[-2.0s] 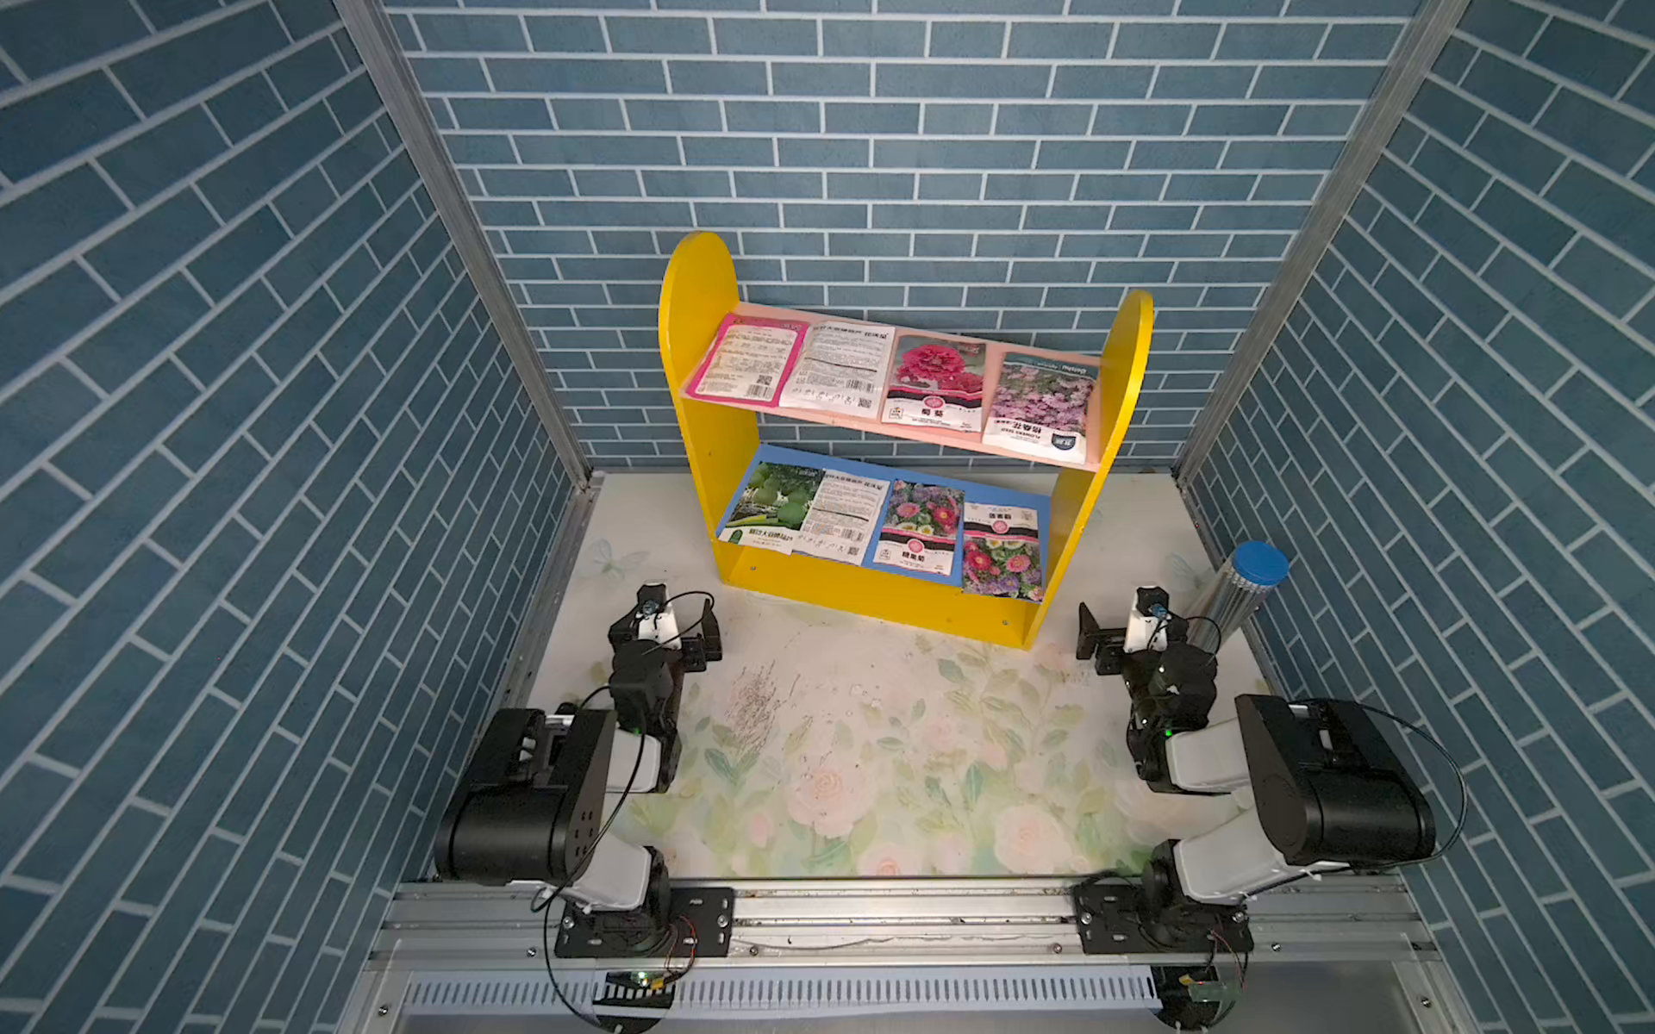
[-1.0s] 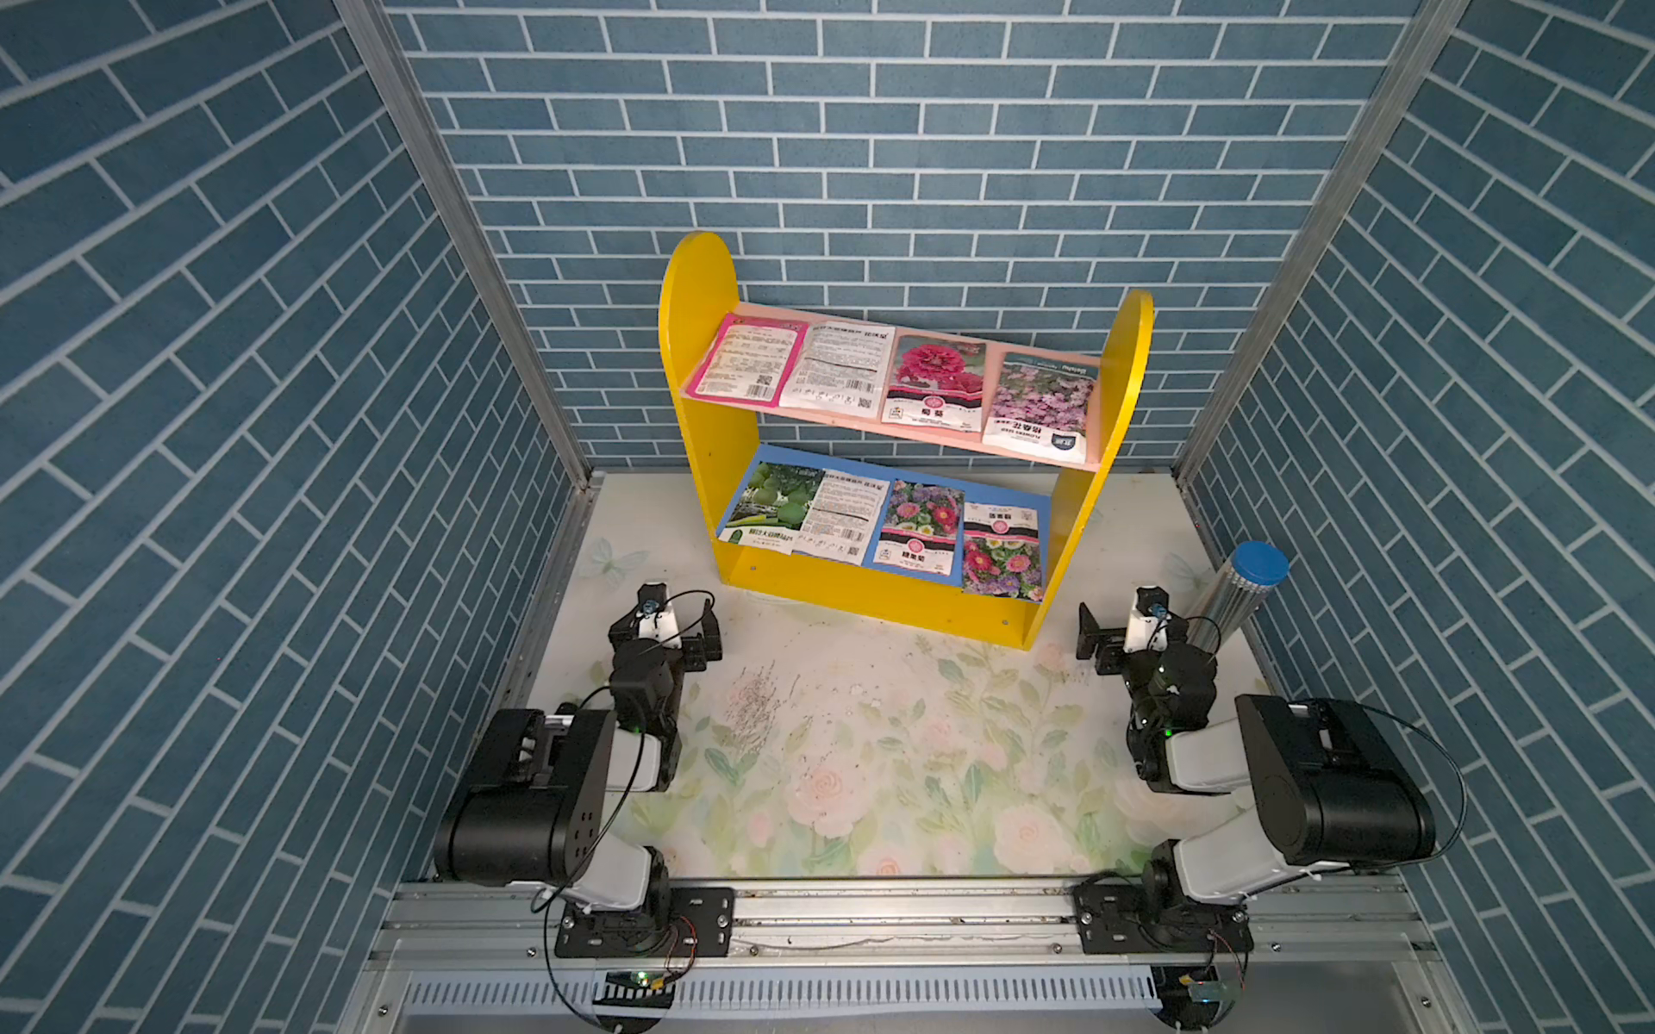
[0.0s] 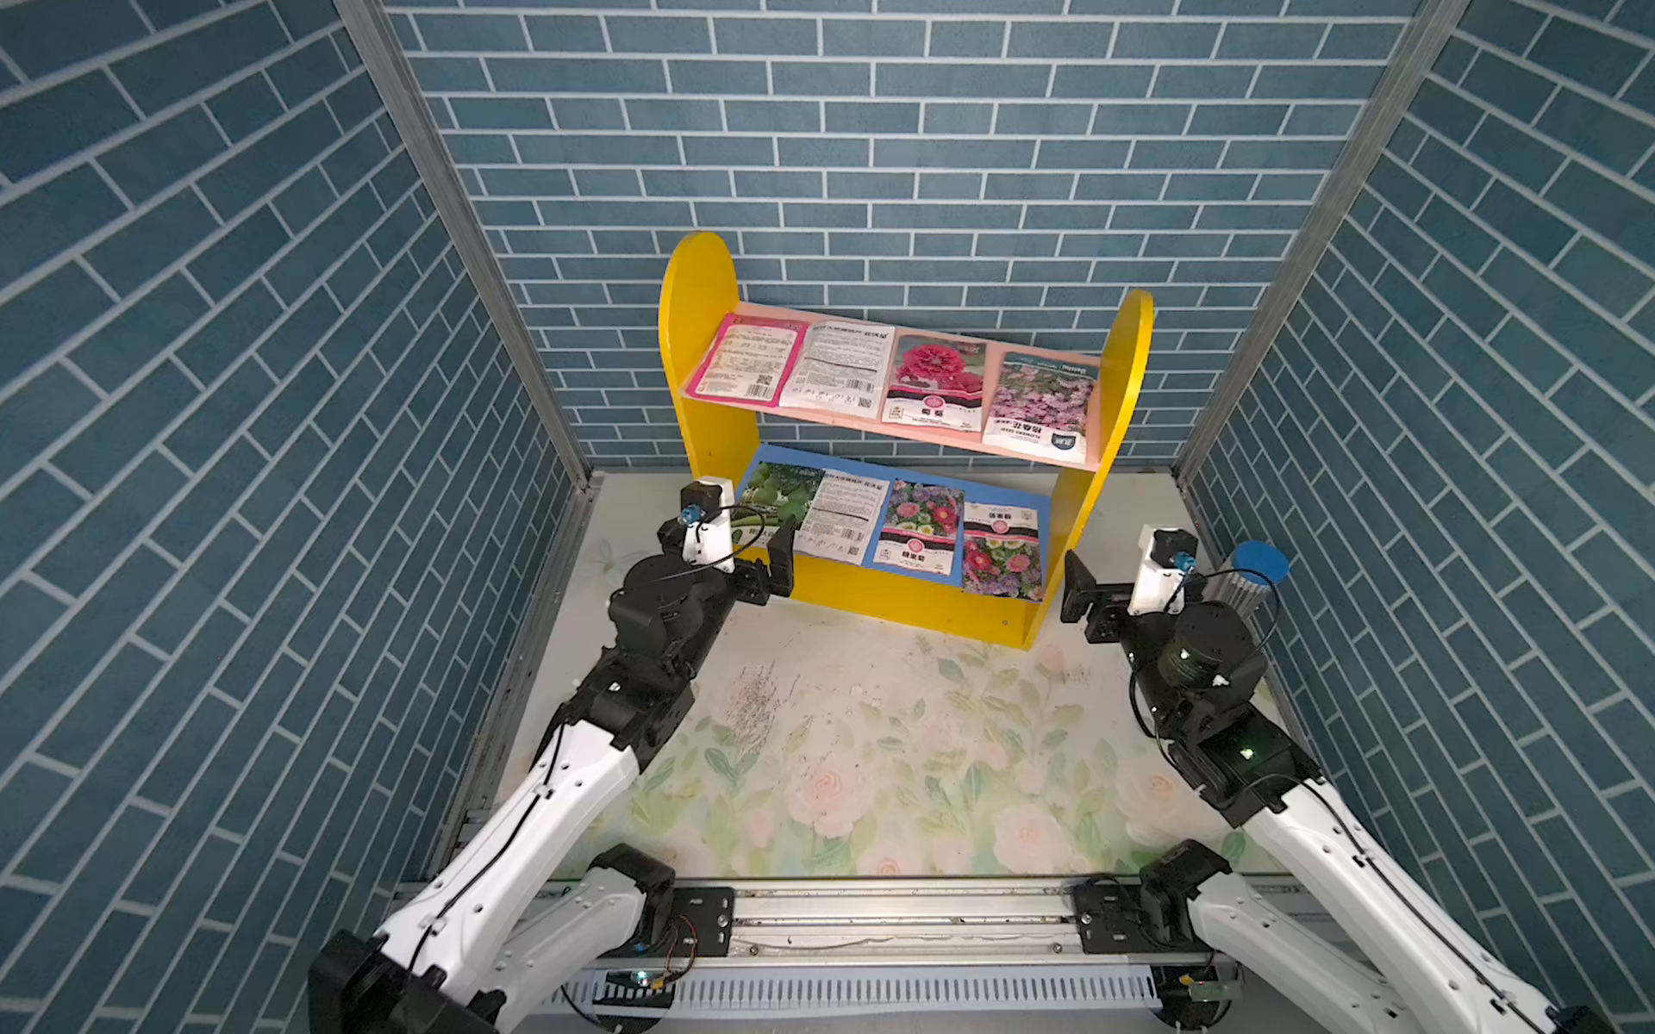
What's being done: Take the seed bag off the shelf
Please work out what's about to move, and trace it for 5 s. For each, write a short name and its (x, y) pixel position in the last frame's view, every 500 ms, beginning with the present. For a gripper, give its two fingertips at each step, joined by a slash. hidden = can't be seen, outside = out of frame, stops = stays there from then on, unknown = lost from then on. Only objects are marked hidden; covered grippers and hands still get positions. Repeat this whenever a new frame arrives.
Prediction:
robot's left gripper: (718, 504)/(793, 520) (739, 510)/(810, 547) (770, 539)/(827, 584) (772, 546)/(826, 591) (775, 550)/(828, 590) (777, 552)/(830, 589) (790, 534)/(840, 561) (896, 508)/(940, 514) (952, 477)/(989, 464) (979, 467)/(1011, 451) (1001, 460)/(1021, 449)
robot's right gripper: (1068, 554)/(1148, 552) (951, 538)/(1039, 518) (960, 395)/(1059, 393) (995, 352)/(1077, 351) (994, 390)/(1067, 387) (996, 409)/(1066, 409) (997, 405)/(1076, 403) (1047, 437)/(1130, 419) (1052, 489)/(1130, 467) stops

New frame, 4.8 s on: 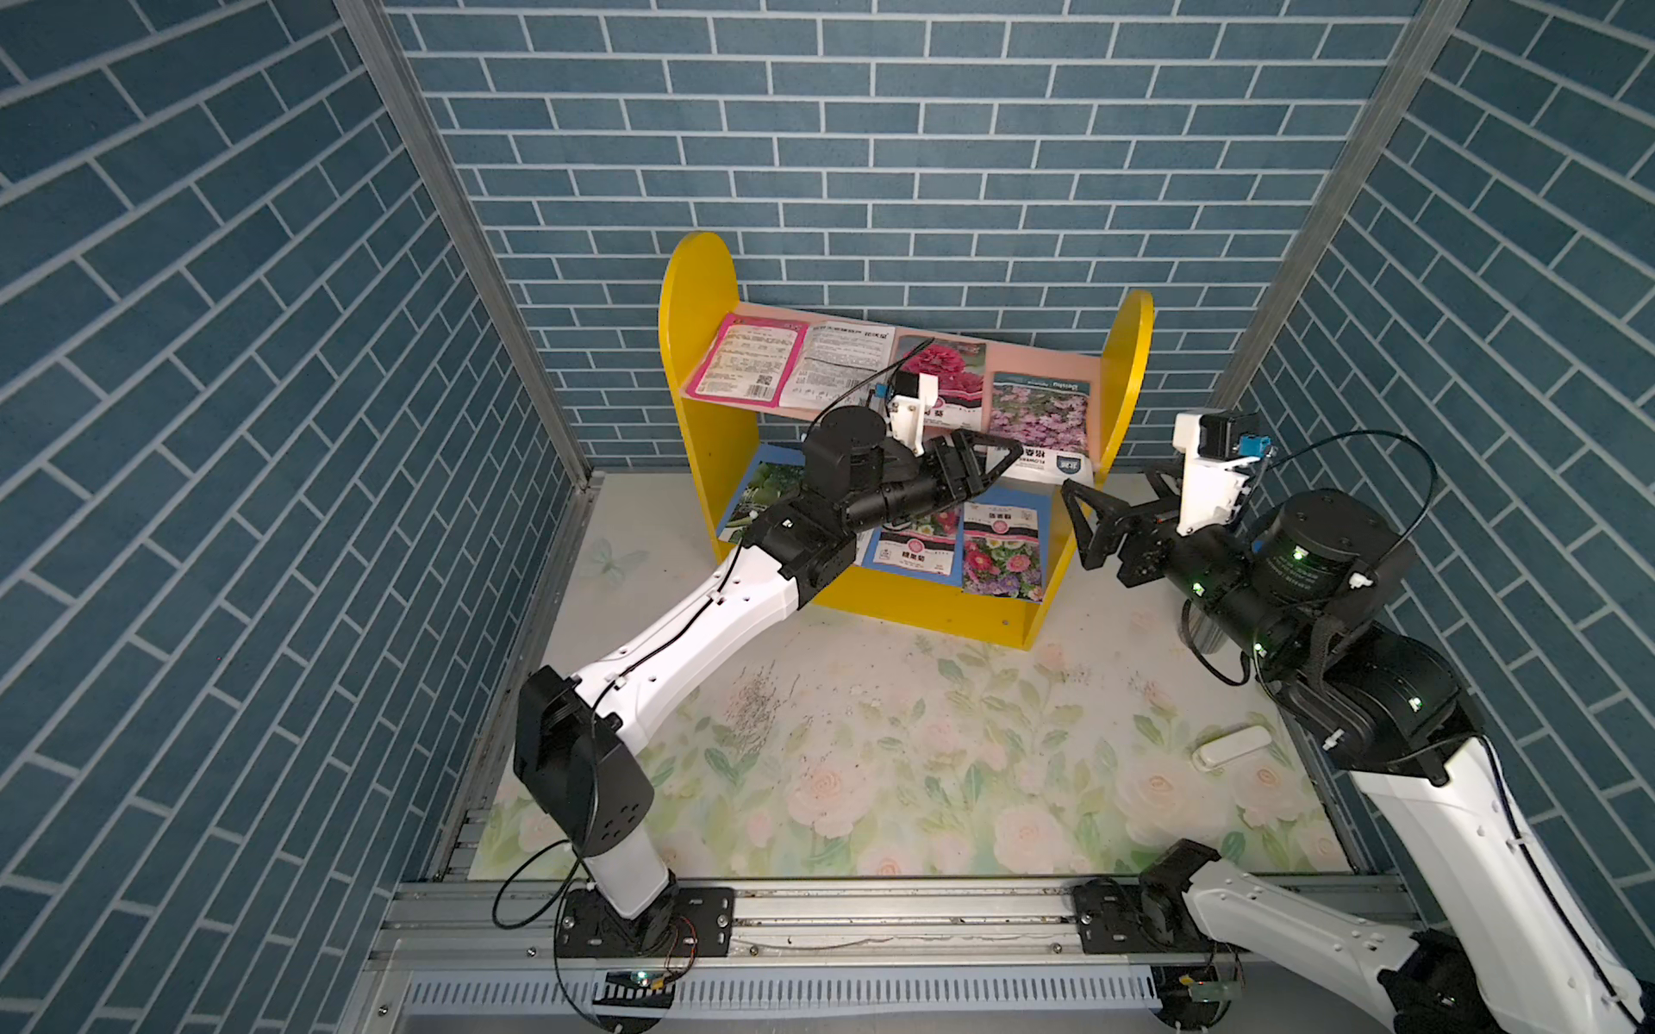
seed bag with small purple flowers: (1040, 429) (1047, 417) (1031, 431) (1012, 460) (1008, 473) (1003, 501) (990, 553) (965, 675) (936, 701) (923, 693) (926, 688)
robot's left gripper: (992, 462)/(1019, 447) (1015, 451)/(1021, 448) (1003, 464)/(1007, 464) (949, 515)/(952, 518) (950, 520)/(952, 524) (931, 512)/(955, 533) (839, 527)/(898, 569) (819, 566)/(879, 605) (812, 578)/(872, 610) stops
robot's right gripper: (1066, 485)/(1145, 465) (1063, 491)/(1142, 472) (1054, 506)/(1126, 481) (1027, 498)/(1069, 463) (1016, 516)/(1027, 487) (1023, 504)/(1025, 500) (1008, 577)/(1010, 574) (982, 685)/(985, 684) (948, 709)/(951, 709) (937, 700)/(940, 700) (941, 694)/(956, 692)

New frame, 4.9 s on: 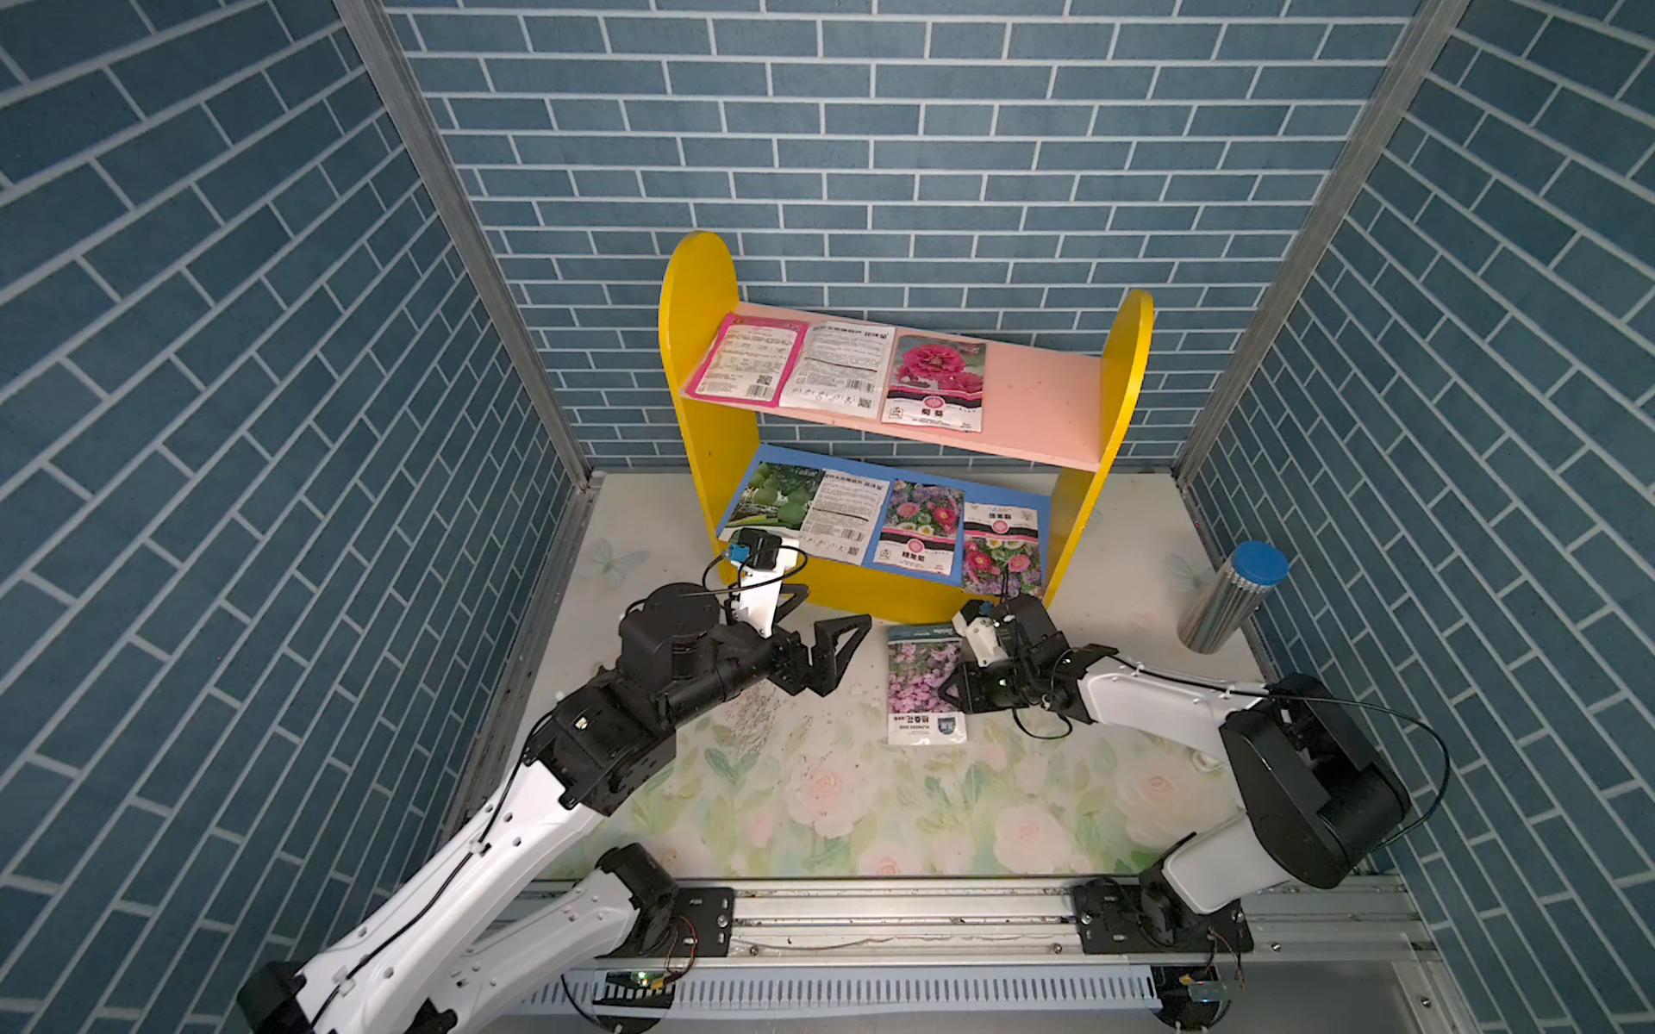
seed bag with large pink flower: (936, 380) (936, 380) (936, 380) (936, 380) (936, 380) (937, 381) (940, 385) (947, 395) (953, 406) stops
robot's left gripper: (808, 589)/(868, 621) (811, 591)/(873, 620) (828, 548)/(892, 574) (872, 432)/(944, 450) (901, 350)/(973, 358) (916, 378)/(980, 389) (926, 390)/(989, 404) (932, 407)/(994, 422) (905, 387)/(989, 403) (871, 433)/(949, 432) (878, 452)/(931, 435)
robot's right gripper: (940, 693)/(951, 692) (958, 684)/(983, 680) (962, 639)/(1000, 618) (1008, 583)/(1065, 539) (1055, 558)/(1128, 523) (1060, 561)/(1134, 529) (1062, 563)/(1136, 530) (1069, 565)/(1143, 531) (1067, 567)/(1140, 533) (1056, 563)/(1124, 525) (1058, 568)/(1126, 528)

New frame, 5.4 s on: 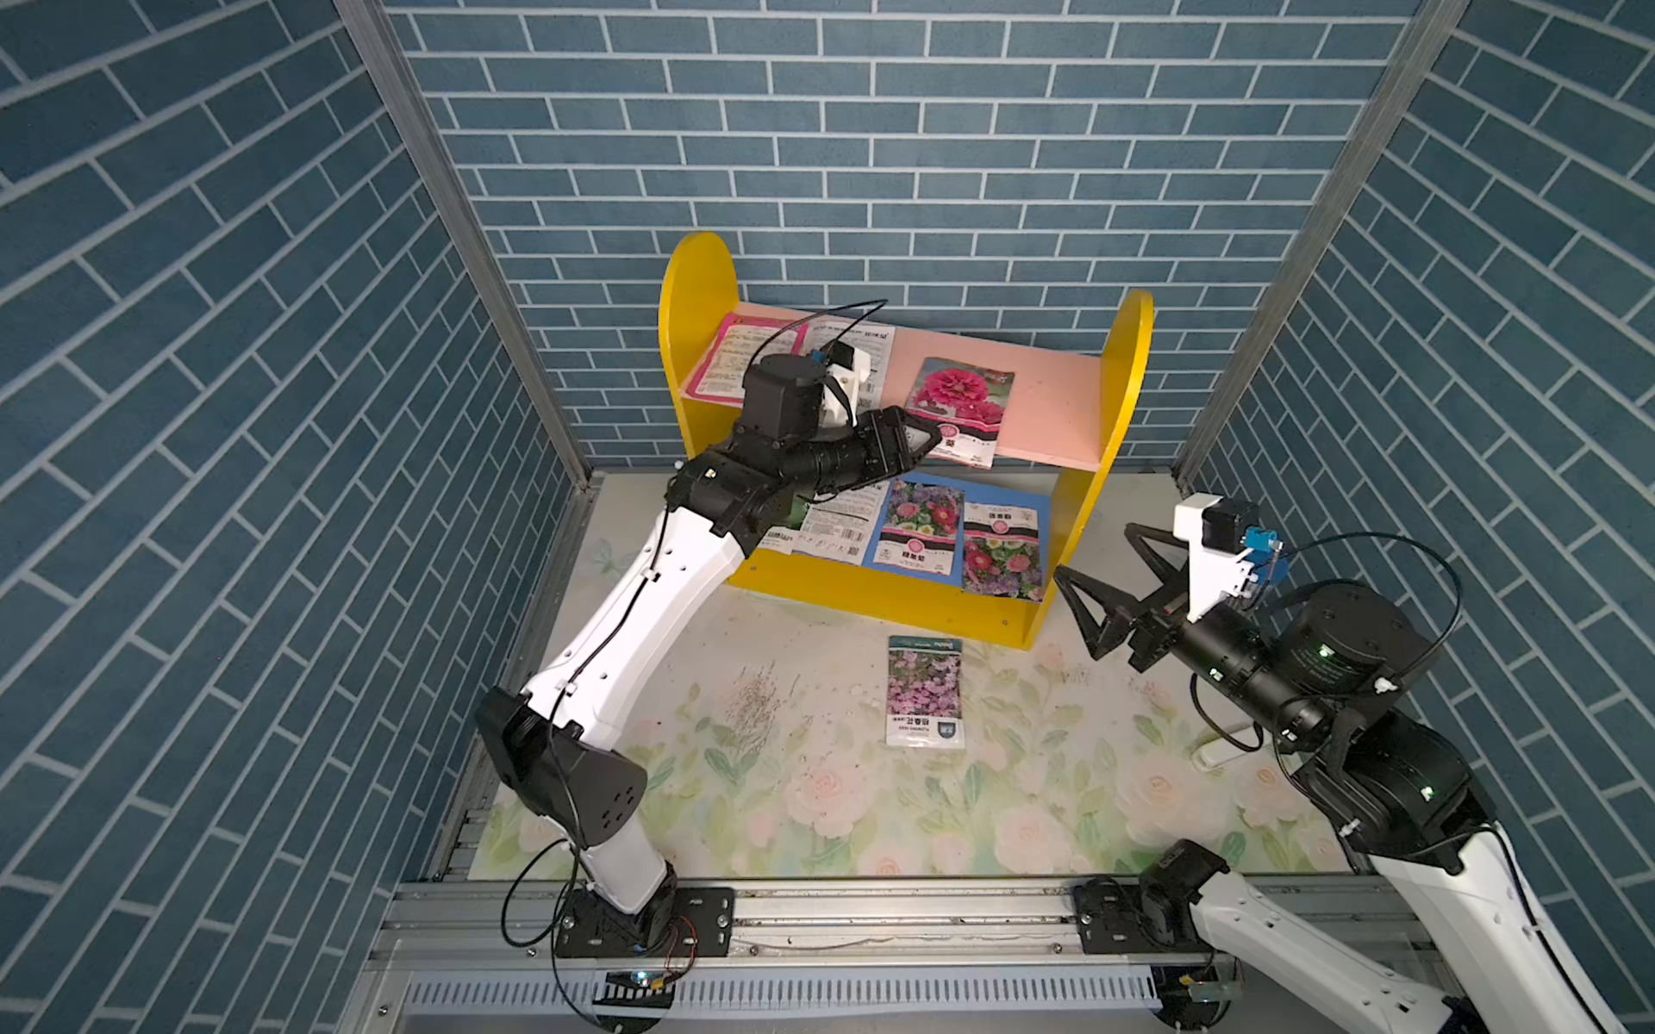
seed bag with large pink flower: (957, 411) (959, 409) (970, 401) (956, 410) (953, 439) (954, 468) (961, 486) (942, 568) (915, 648) (877, 680) (848, 681)
robot's left gripper: (902, 446)/(937, 433) (900, 432)/(919, 424) (917, 434)/(920, 433) (903, 449)/(905, 449) (874, 507)/(876, 510) (877, 529)/(878, 531) (868, 525)/(882, 545) (817, 526)/(870, 561) (780, 563)/(841, 592) (766, 573)/(830, 595) (753, 592)/(820, 614)
robot's right gripper: (1054, 569)/(1120, 529) (1046, 570)/(1112, 529) (1045, 571)/(1110, 530) (1017, 561)/(1063, 530) (983, 540)/(995, 501) (987, 522)/(989, 500) (983, 510)/(983, 508) (989, 556)/(990, 554) (937, 657)/(939, 656) (888, 692)/(889, 692) (859, 683)/(861, 683)

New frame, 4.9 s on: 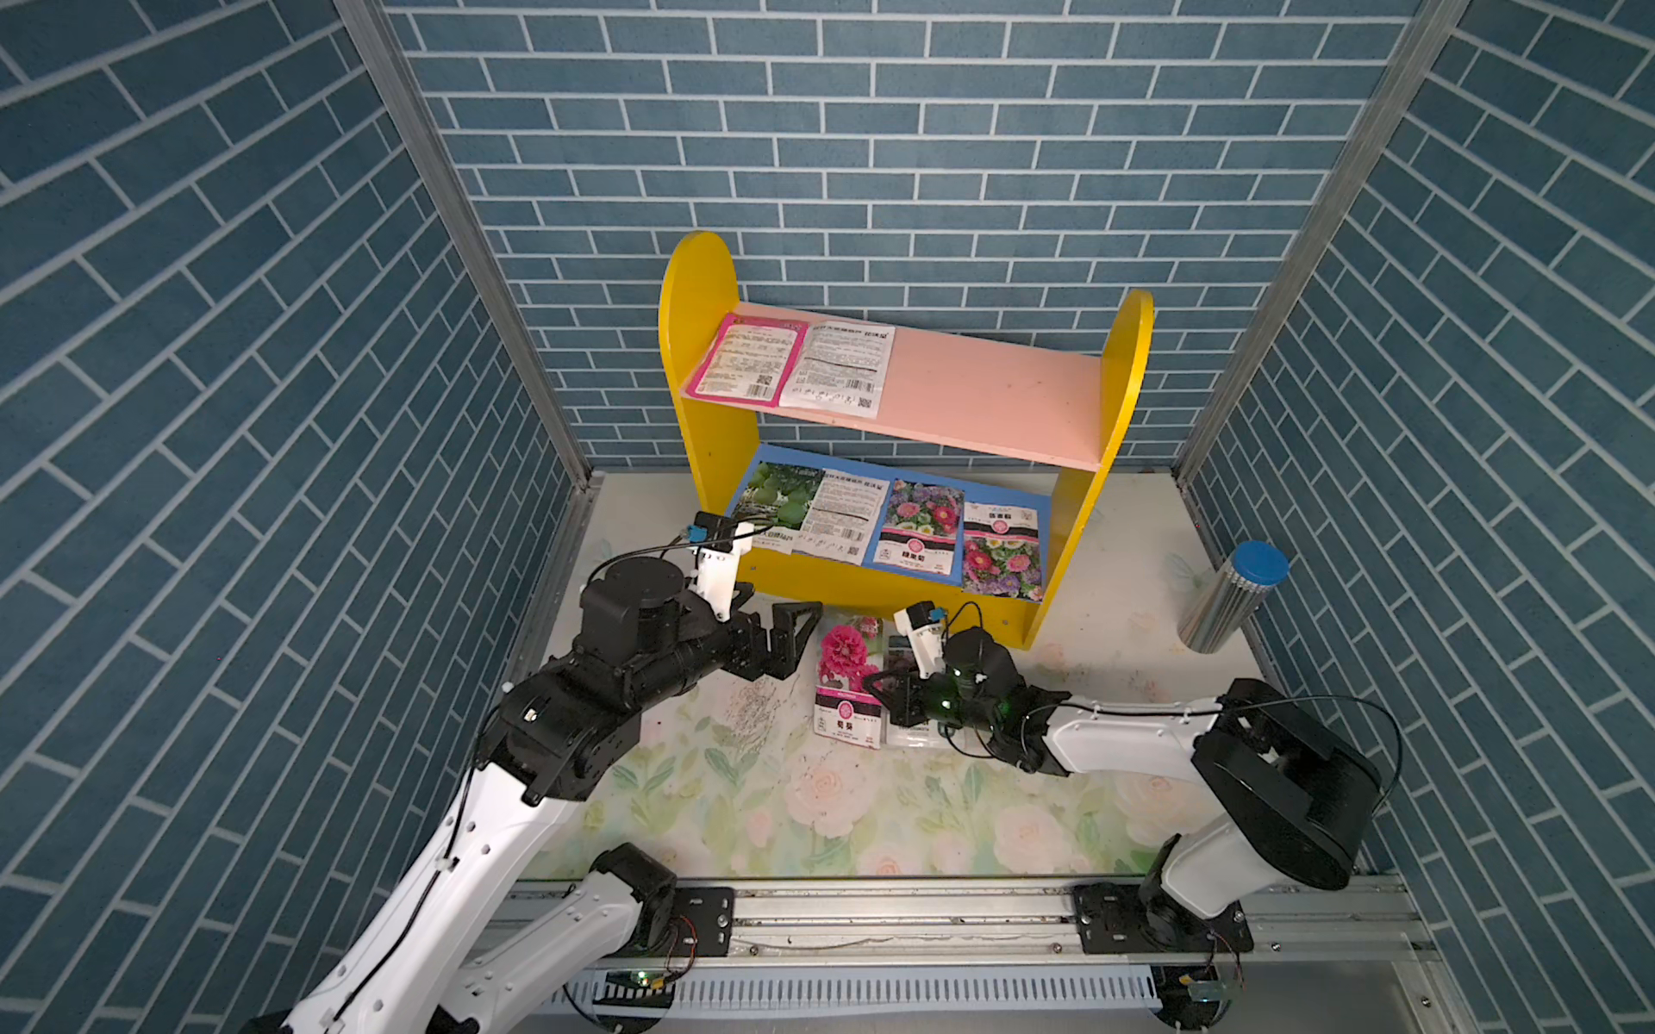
robot's left gripper: (754, 589)/(821, 610) (756, 595)/(823, 617) (758, 601)/(823, 624) (758, 602)/(823, 624) (754, 603)/(820, 625) (751, 604)/(817, 626) (752, 605)/(819, 628) (756, 590)/(823, 611) (789, 478)/(856, 493) (802, 378)/(880, 398) (824, 348)/(899, 367)
robot's right gripper: (863, 684)/(865, 683) (856, 685)/(857, 685) (858, 682)/(870, 680) (866, 674)/(894, 669) (807, 696)/(842, 677) (819, 714)/(854, 695) (822, 694)/(856, 678) (829, 690)/(864, 670) (839, 654)/(892, 611) (944, 603)/(1007, 555) (996, 591)/(1067, 549)

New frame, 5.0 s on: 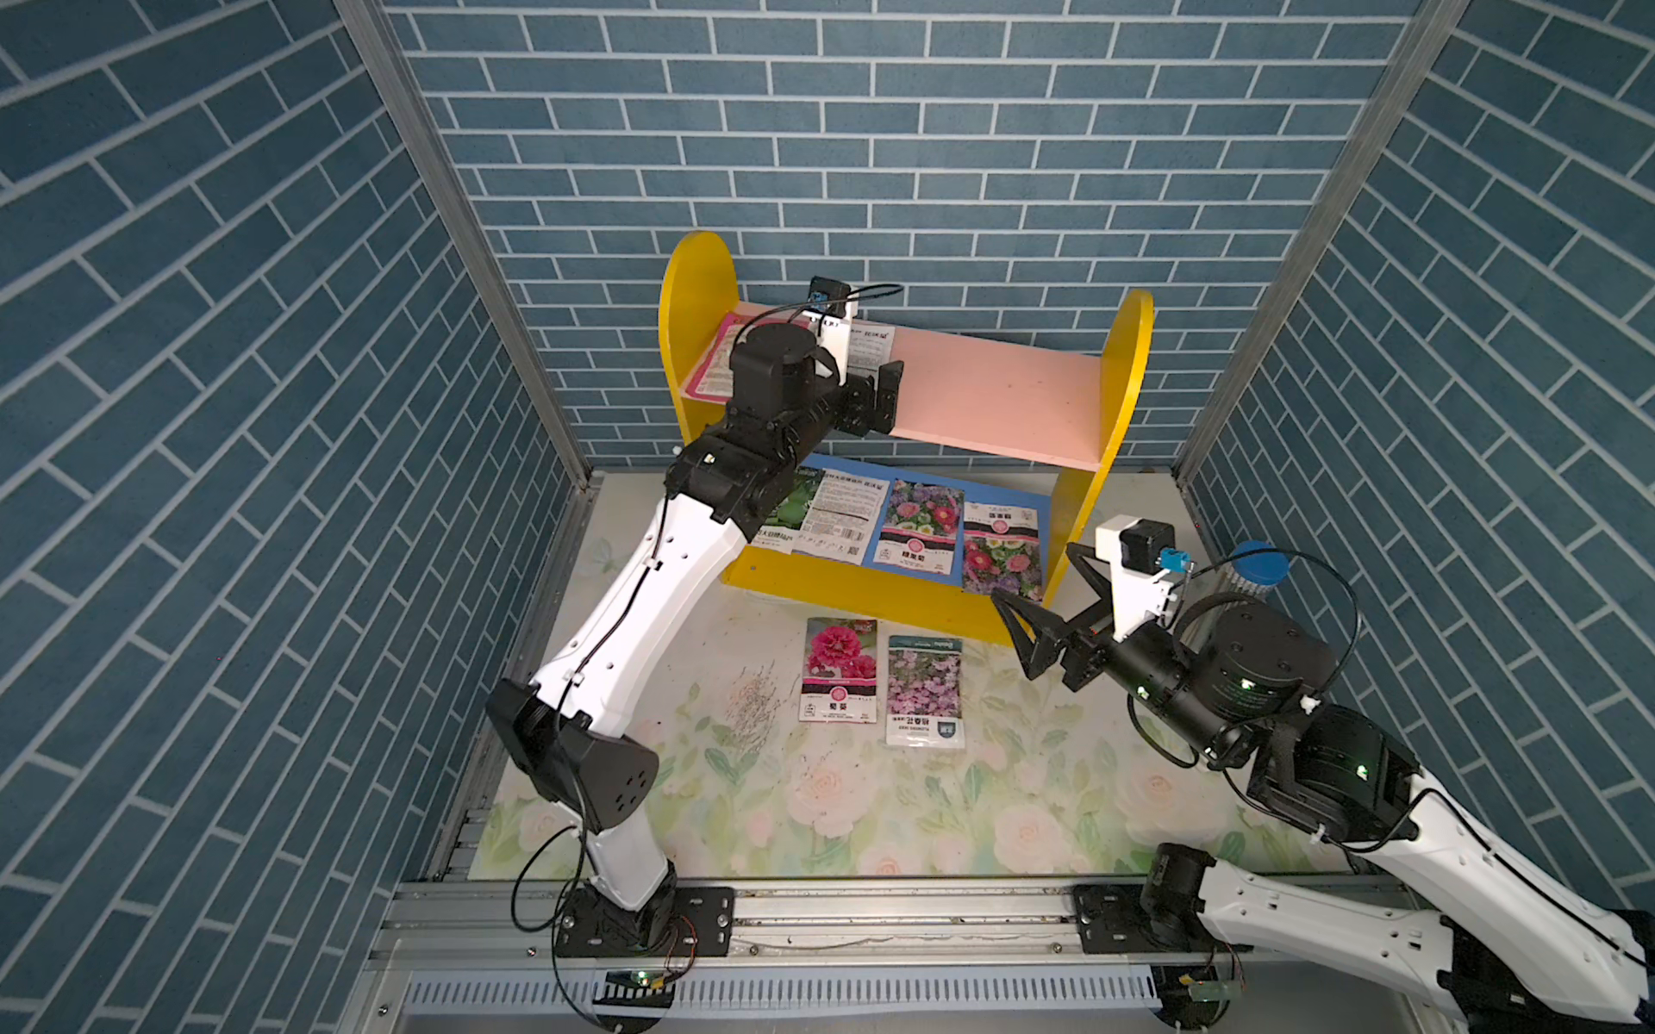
white seed bag with printed text: (838, 367) (838, 367) (853, 371) (874, 383) (877, 383) (877, 383) (877, 383) (877, 382) (878, 375) stops
robot's left gripper: (824, 347)/(899, 366) (831, 358)/(903, 378) (854, 376)/(925, 397) (877, 389)/(948, 405) (867, 385)/(941, 399) (784, 388)/(855, 374) (787, 431)/(843, 405) (797, 431)/(840, 407) (815, 424)/(843, 406) (821, 425)/(836, 415) (826, 406)/(828, 405)
robot's right gripper: (995, 591)/(1066, 548) (1003, 592)/(1076, 552) (1019, 593)/(1094, 554) (1032, 601)/(1106, 561) (1043, 602)/(1118, 563) (1042, 602)/(1116, 563) (1038, 608)/(1111, 568) stops

